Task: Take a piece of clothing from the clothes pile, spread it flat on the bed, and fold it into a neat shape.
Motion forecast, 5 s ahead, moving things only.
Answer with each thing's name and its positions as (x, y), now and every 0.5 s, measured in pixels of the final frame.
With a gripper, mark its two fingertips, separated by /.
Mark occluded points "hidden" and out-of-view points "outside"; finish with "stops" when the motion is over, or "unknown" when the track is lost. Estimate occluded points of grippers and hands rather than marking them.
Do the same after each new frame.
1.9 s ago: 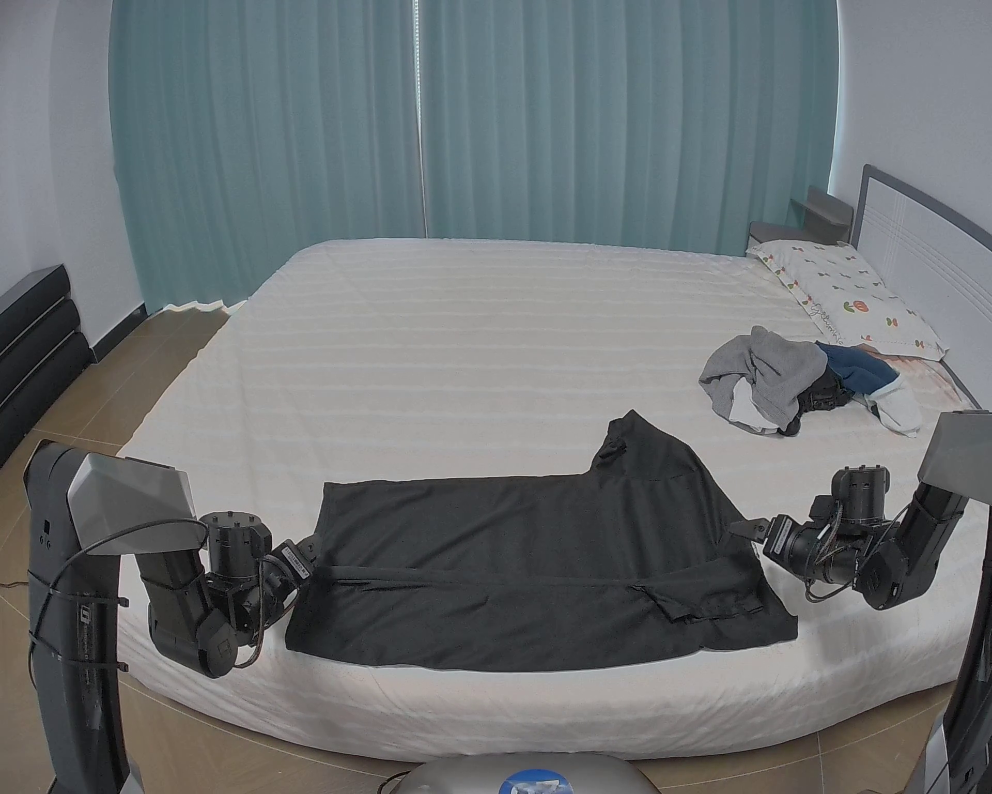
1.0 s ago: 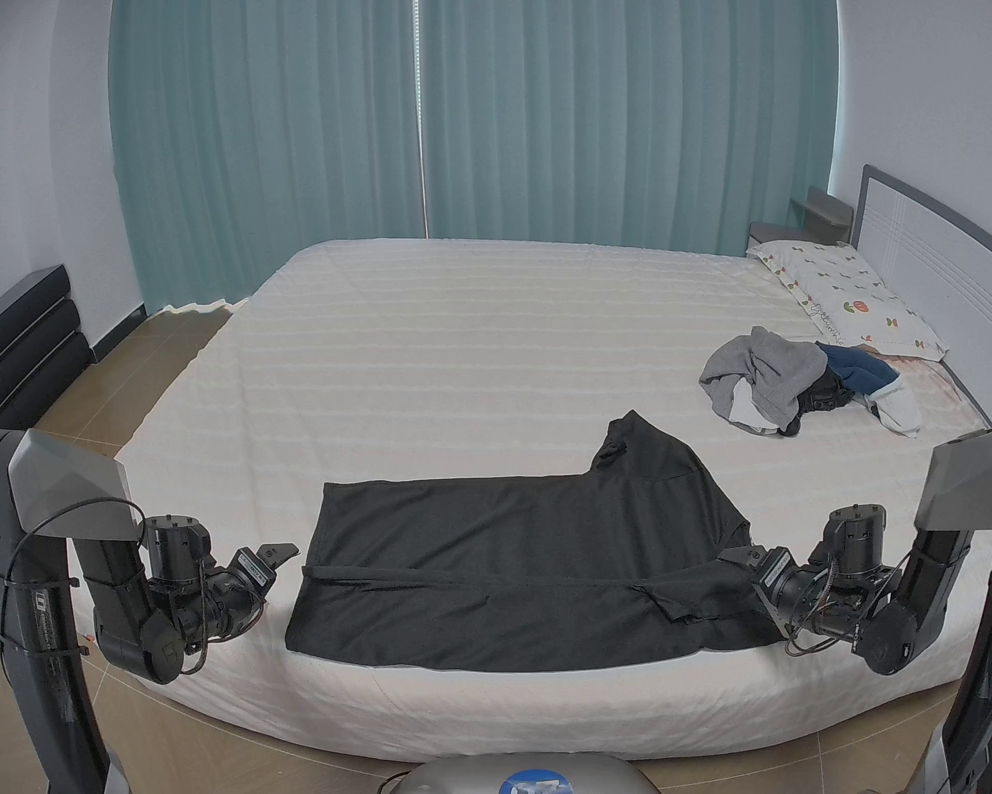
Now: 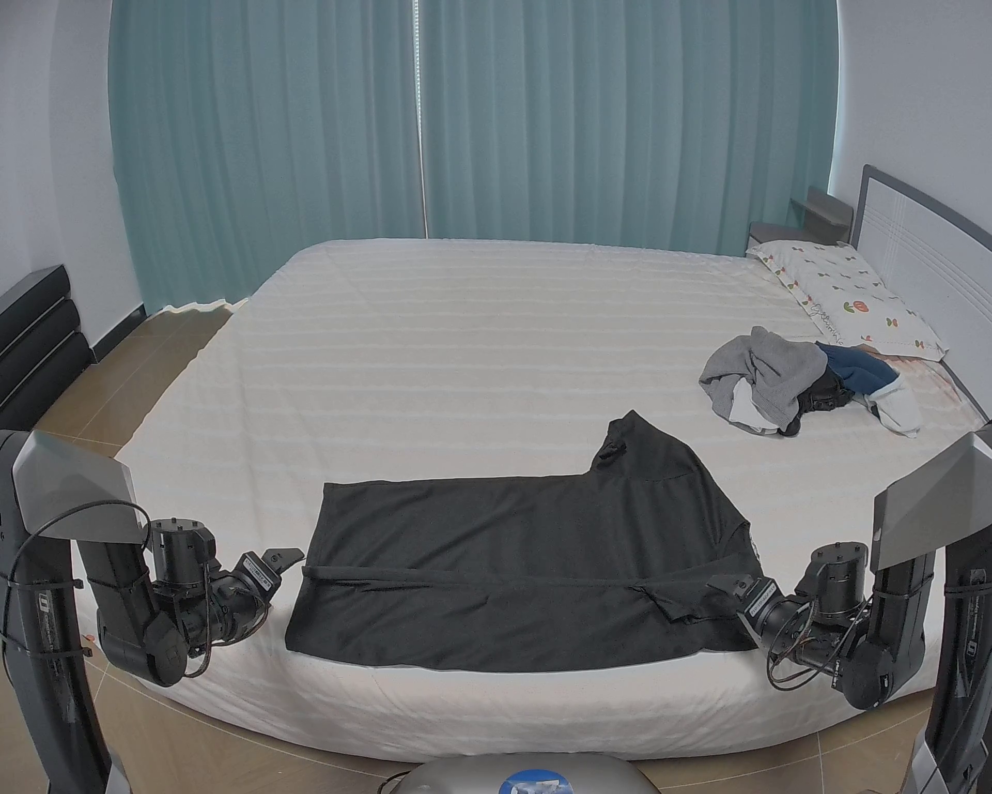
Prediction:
robot's left gripper: (268, 603)/(301, 556) (268, 602)/(301, 555) (268, 602)/(301, 556) (268, 602)/(301, 556) (268, 601)/(301, 555) (268, 602)/(301, 555) (268, 602)/(301, 555) (268, 601)/(301, 555) (269, 601)/(301, 555) (269, 601)/(301, 554) (267, 581)/(297, 533)
robot's right gripper: (714, 576)/(744, 622) (709, 578)/(739, 625) (708, 573)/(738, 618) (724, 596)/(726, 598) (727, 592)/(728, 594) (729, 609)/(731, 611) (729, 625)/(731, 628) (720, 584)/(755, 628) (724, 554)/(753, 604) (737, 541)/(761, 593) (750, 528)/(767, 585)

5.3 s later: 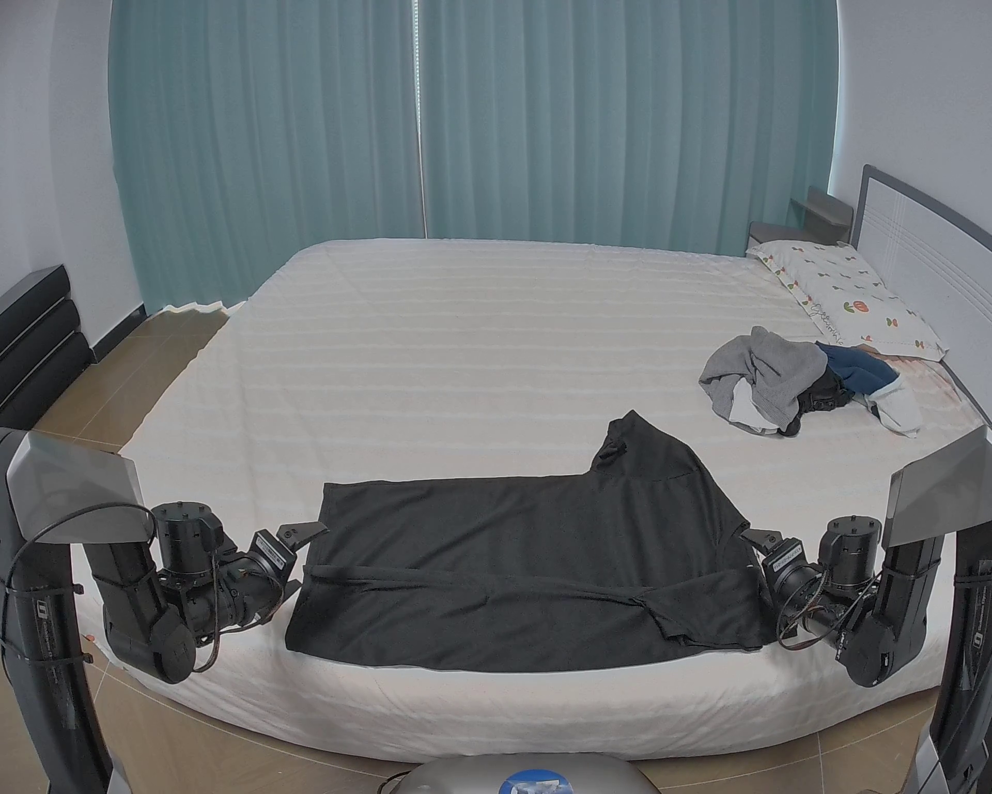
black T-shirt: (550, 566) (550, 566) (550, 566) (551, 570) (556, 591) (529, 598) (521, 601) stops
robot's left gripper: (297, 582)/(322, 529) (318, 575)/(351, 529) (305, 568)/(333, 518) (284, 564)/(306, 510) (282, 578)/(305, 523) (280, 583)/(303, 529) (252, 555)/(285, 508) (250, 595)/(295, 563) (255, 608)/(301, 577) (270, 594)/(272, 592) (254, 591)/(257, 589)
robot's right gripper: (748, 529)/(765, 586) (744, 532)/(762, 588) (741, 533)/(759, 589) (739, 535)/(757, 591) (737, 537)/(756, 593) (741, 533)/(761, 589) (716, 531)/(752, 573) (720, 548)/(751, 584) (730, 555)/(760, 593) stops

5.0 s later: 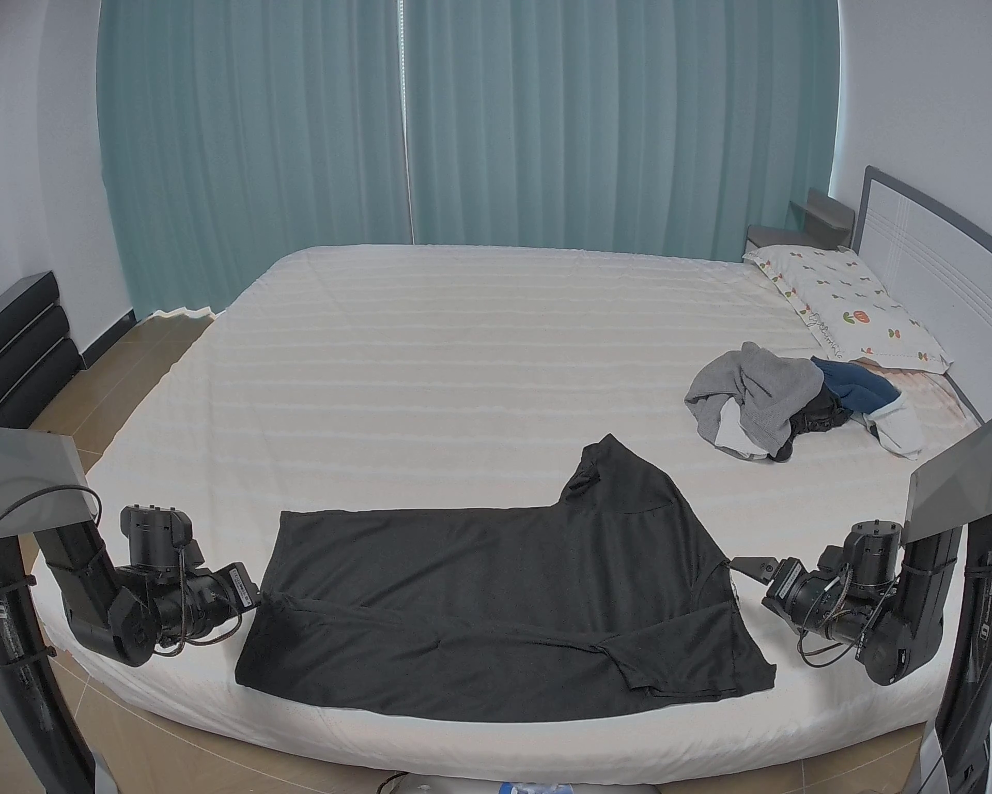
robot's left gripper: (254, 591)/(257, 589) (247, 594)/(273, 580) (249, 602)/(297, 571) (274, 598)/(283, 593) (265, 599)/(268, 597) (257, 602)/(261, 600) (255, 601)/(259, 599) (255, 601)/(259, 600) (252, 602)/(255, 601) (246, 613)/(249, 612) (236, 606)/(239, 605)
robot's right gripper: (736, 557)/(766, 594) (734, 558)/(764, 595) (730, 561)/(761, 599) (732, 561)/(762, 598) (733, 561)/(764, 598) (730, 562)/(763, 595) (707, 578)/(745, 604) (701, 591)/(735, 612) (720, 594)/(722, 596) (724, 582)/(726, 583) (726, 573)/(728, 575)

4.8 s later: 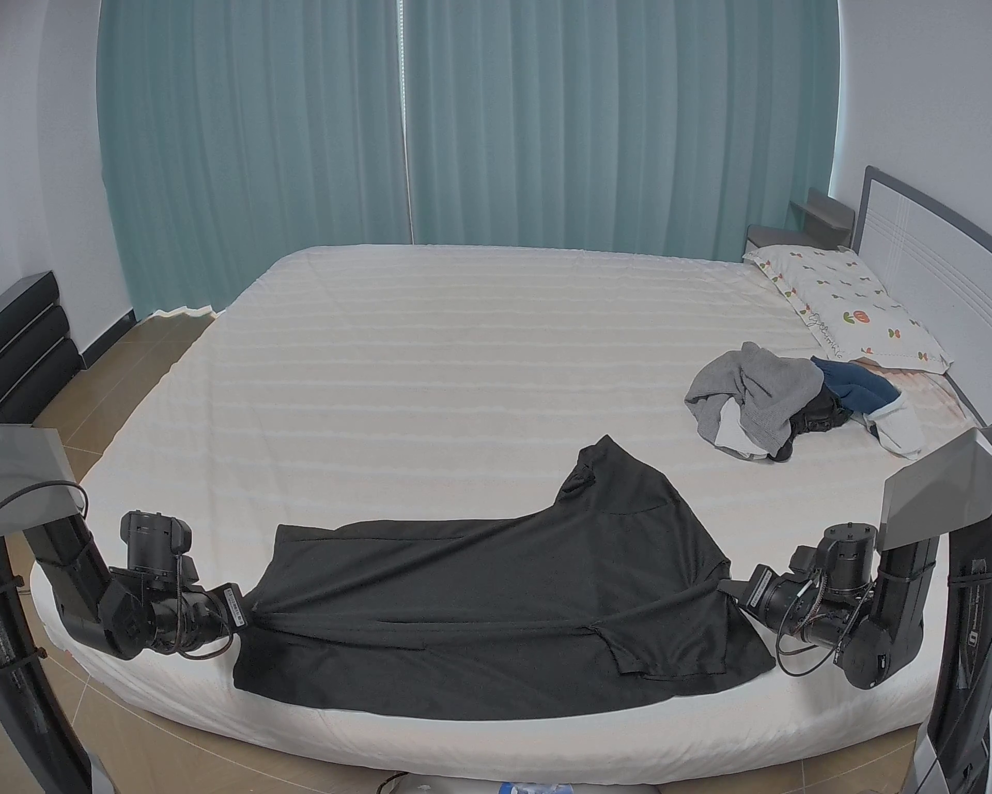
robot's left gripper: (240, 618)/(244, 616) (238, 608)/(242, 606) (224, 622)/(272, 605) (220, 577)/(269, 543) (262, 537)/(307, 508) (271, 554)/(314, 522) (288, 539)/(297, 533) (275, 500)/(277, 497) (275, 512)/(277, 510) (276, 519)/(278, 517) (276, 522)/(278, 520)
robot's right gripper: (724, 578)/(726, 579) (726, 573)/(728, 574) (712, 577)/(730, 591) (746, 520)/(769, 566) (744, 517)/(764, 565) (740, 522)/(761, 570) (739, 524)/(759, 572) (739, 526)/(759, 573) (725, 517)/(750, 560) (676, 476)/(716, 506) (642, 451)/(690, 471)

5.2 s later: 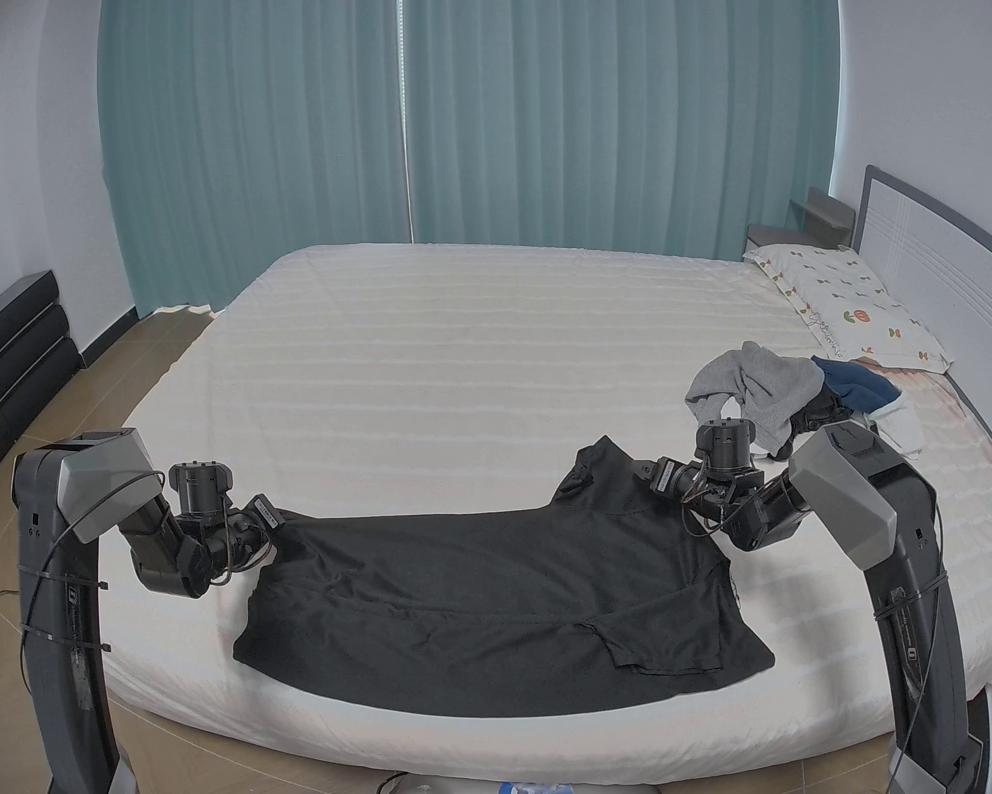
robot's left gripper: (276, 522)/(278, 520) (276, 522)/(278, 520) (272, 515)/(275, 513) (266, 509)/(268, 507) (260, 486)/(263, 485) (270, 505)/(272, 504) (268, 530)/(303, 507) (272, 525)/(311, 494) (272, 515)/(297, 466) (271, 528)/(306, 485) (290, 512)/(298, 505)
robot's right gripper: (637, 458)/(685, 476) (664, 466)/(667, 467) (680, 438)/(682, 440) (695, 432)/(697, 434) (699, 432)/(701, 434) (699, 447)/(700, 448) (695, 458)/(697, 460) (693, 460)/(695, 462) (691, 467)/(692, 469) stops

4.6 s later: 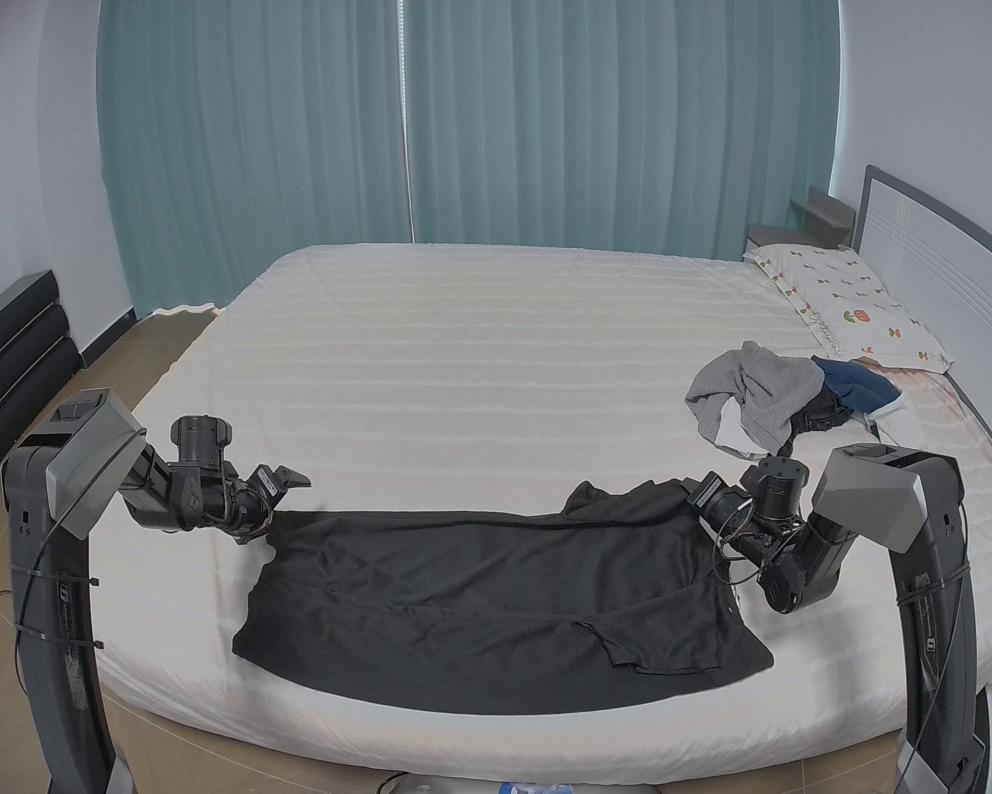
black T-shirt: (510, 603) (510, 603) (502, 594) (501, 591) (499, 602) (501, 616) (507, 622) (513, 629) stops
robot's left gripper: (274, 527)/(309, 485) (287, 512)/(290, 509) (276, 485)/(278, 482) (270, 481)/(272, 478) (262, 487)/(264, 484) (262, 515)/(264, 512) (261, 547)/(264, 546) (262, 574)/(264, 573) (259, 571)/(261, 570) (251, 562)/(253, 561) (254, 593)/(258, 593)
robot's right gripper: (688, 475)/(689, 477) (690, 474)/(691, 475) (695, 461)/(697, 463) (707, 456)/(709, 457) (708, 480)/(709, 481) (720, 509)/(721, 510) (724, 540)/(726, 541) (733, 574)/(735, 574) (729, 569)/(731, 569) (735, 563)/(737, 564) (725, 592)/(729, 592)

